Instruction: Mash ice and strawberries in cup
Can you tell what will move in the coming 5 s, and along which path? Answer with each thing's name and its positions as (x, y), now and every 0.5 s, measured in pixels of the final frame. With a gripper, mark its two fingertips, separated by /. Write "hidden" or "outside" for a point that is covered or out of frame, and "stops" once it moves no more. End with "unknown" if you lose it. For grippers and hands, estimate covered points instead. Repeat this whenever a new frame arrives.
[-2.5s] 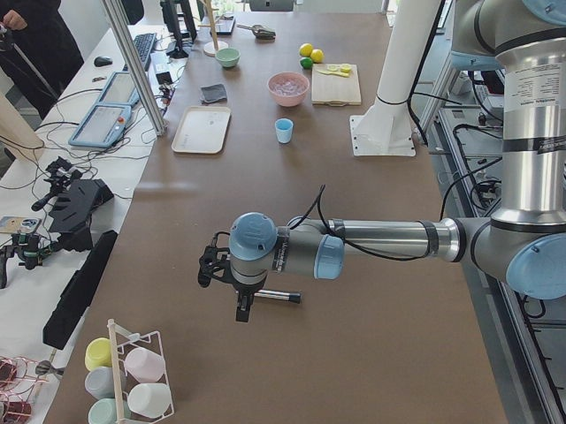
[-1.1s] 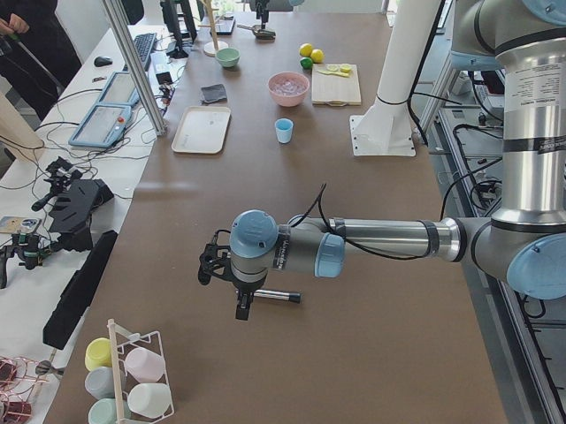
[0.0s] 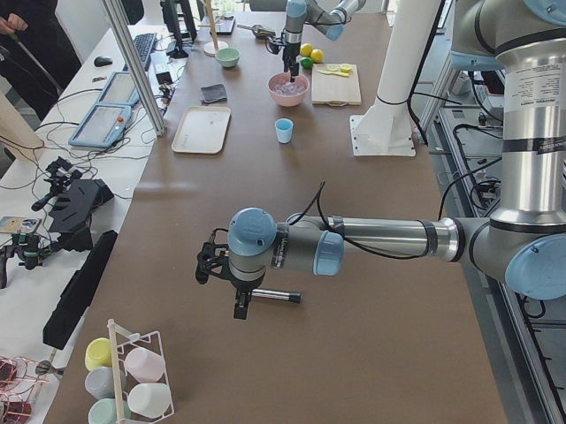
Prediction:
clear ice cube: (289, 87) (289, 87) (289, 87) (289, 87) (289, 86) (285, 94) (280, 102) hidden hidden hidden hidden
robot's right gripper: (291, 83)/(286, 74) (292, 89)/(288, 82) (291, 90)/(288, 83) (290, 89)/(288, 86) (288, 87)/(287, 85) (280, 86)/(279, 83) (280, 99)/(280, 96) (281, 113)/(280, 110) (283, 120)/(283, 117) (283, 116)/(282, 105) (282, 95)/(281, 84)

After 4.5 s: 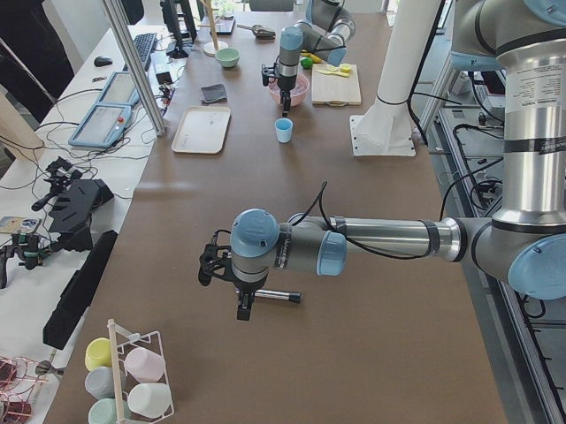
robot's left gripper: (244, 311)/(250, 278) (244, 309)/(250, 275) (243, 308)/(249, 275) (243, 307)/(249, 274) (243, 306)/(249, 272) (242, 305)/(249, 272) (241, 303)/(248, 269) (239, 300)/(247, 266) (242, 296)/(249, 262) stops
robot's right gripper: (283, 116)/(282, 106) (282, 96)/(281, 84) (283, 90)/(278, 78) (281, 88)/(270, 77) (281, 96)/(270, 85) (279, 94)/(270, 86) (282, 93)/(275, 86) stops

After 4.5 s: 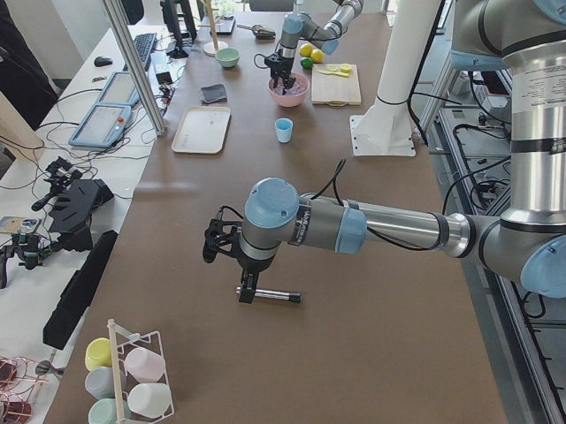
clear ice cube: (282, 92) (281, 91) (280, 89) (279, 90) (280, 98) (282, 107) hidden hidden hidden hidden hidden
robot's right gripper: (283, 95)/(275, 89) (282, 94)/(275, 89) (281, 93)/(277, 91) (281, 89)/(278, 87) (283, 91)/(280, 88) (286, 106)/(283, 103) (288, 117)/(285, 113) (288, 119)/(286, 115) (288, 120)/(285, 116) (289, 118)/(282, 106) (288, 99)/(281, 87)

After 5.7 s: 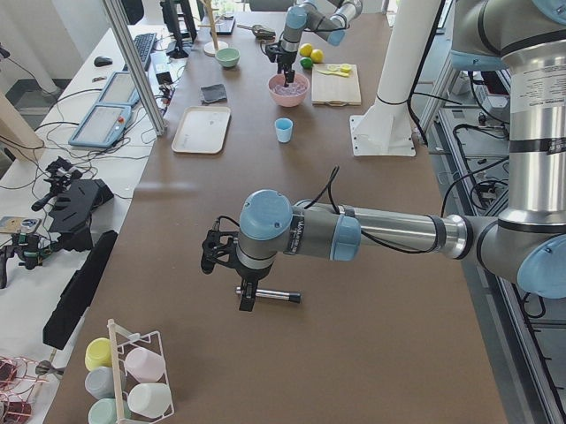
robot's right gripper: (285, 88)/(279, 75) (289, 86)/(283, 74) (294, 90)/(287, 78) (292, 95)/(285, 84) (288, 94)/(282, 82) (287, 94)/(281, 84) (285, 92)/(281, 86) (285, 92)/(282, 88) (283, 88)/(281, 84) (283, 97)/(280, 93) (286, 109)/(284, 105)

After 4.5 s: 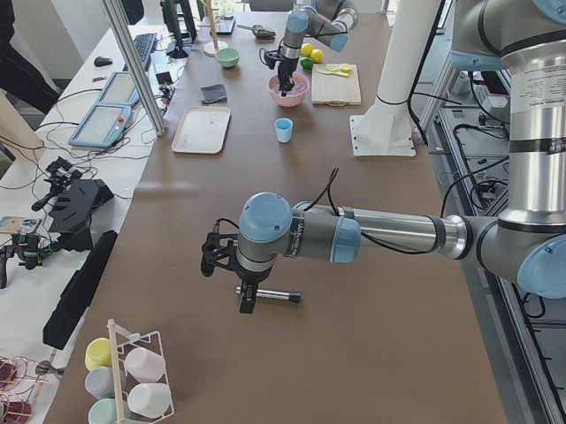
robot's left gripper: (245, 305)/(250, 270) (245, 305)/(250, 270) (247, 308)/(252, 273) (248, 309)/(253, 274) (248, 309)/(253, 274) (244, 304)/(249, 269) (246, 273)/(248, 243) (251, 246)/(251, 221) (258, 235)/(258, 212) (264, 249)/(267, 227) (266, 251)/(270, 231)
robot's right gripper: (282, 97)/(280, 93) (286, 109)/(284, 104) (285, 117)/(283, 113) (283, 122)/(281, 117) (285, 123)/(282, 116) (280, 101)/(274, 89) (267, 67)/(261, 57) (264, 39)/(257, 30) (271, 15)/(264, 7) (277, 5)/outside outside

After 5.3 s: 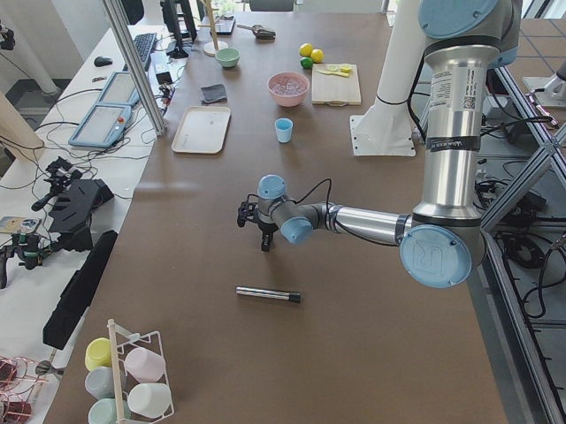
red strawberry: hidden hidden hidden (249, 202) (260, 169) (271, 132) (278, 120) (283, 120) (287, 119) hidden hidden
robot's left gripper: (266, 251)/(270, 233) (266, 247)/(268, 238) (261, 245)/(263, 237) (251, 212)/(253, 205) (255, 163)/(255, 156) (272, 131)/(270, 125) (282, 120)/(281, 114) (287, 122)/(286, 116) (286, 123)/(286, 117) (285, 125)/(284, 117) (280, 135)/(280, 120)

